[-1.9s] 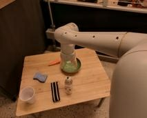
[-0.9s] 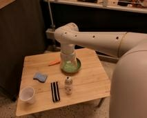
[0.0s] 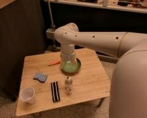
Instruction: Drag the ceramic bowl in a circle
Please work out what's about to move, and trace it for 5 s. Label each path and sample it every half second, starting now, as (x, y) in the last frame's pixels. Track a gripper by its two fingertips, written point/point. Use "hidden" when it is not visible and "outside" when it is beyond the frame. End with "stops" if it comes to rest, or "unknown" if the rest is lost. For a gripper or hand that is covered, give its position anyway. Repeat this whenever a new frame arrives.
green ceramic bowl: (71, 65) (71, 65) (71, 65) (71, 65) (71, 65) (71, 65) (71, 65) (71, 65) (67, 65) (72, 63) (72, 68)
robot's right gripper: (61, 67)/(76, 66) (67, 60)/(81, 61) (73, 57)/(84, 60) (74, 60)/(84, 62) (76, 63)/(86, 65) (74, 63)/(84, 65) (73, 62)/(83, 65) (71, 63)/(79, 65) (75, 64)/(76, 65) (82, 63)/(82, 63) (88, 68)/(89, 68)

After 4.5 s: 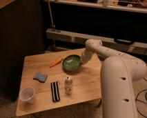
green ceramic bowl: (72, 63) (72, 68) (71, 73) (72, 74) (74, 70) (77, 66) (81, 69) (82, 75) (71, 73) (62, 68) (62, 65)
robot's right gripper: (82, 63)/(82, 63) (88, 68)/(89, 68) (85, 74)/(86, 74) (73, 70)/(74, 70) (74, 62)/(75, 62) (84, 62)/(85, 62) (93, 71)/(94, 71) (91, 74)/(92, 74) (77, 71)/(78, 71) (67, 65)/(68, 65) (69, 63)/(70, 63)

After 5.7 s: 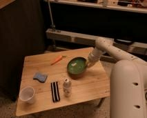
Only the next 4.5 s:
green ceramic bowl: (77, 66) (80, 72) (68, 78) (69, 71) (69, 64) (75, 66) (77, 76) (69, 78) (64, 74) (59, 69)
small plastic bottle: (67, 88) (67, 88) (65, 91) (69, 103) (73, 114) (76, 112) stops
robot's right gripper: (88, 67)/(88, 67) (89, 73)/(89, 73) (76, 76)/(77, 77) (74, 71)/(75, 71) (78, 63)/(79, 63) (88, 67)/(89, 67) (88, 77)/(88, 77) (75, 77)/(76, 77) (66, 72)/(66, 73) (71, 68)/(72, 68)

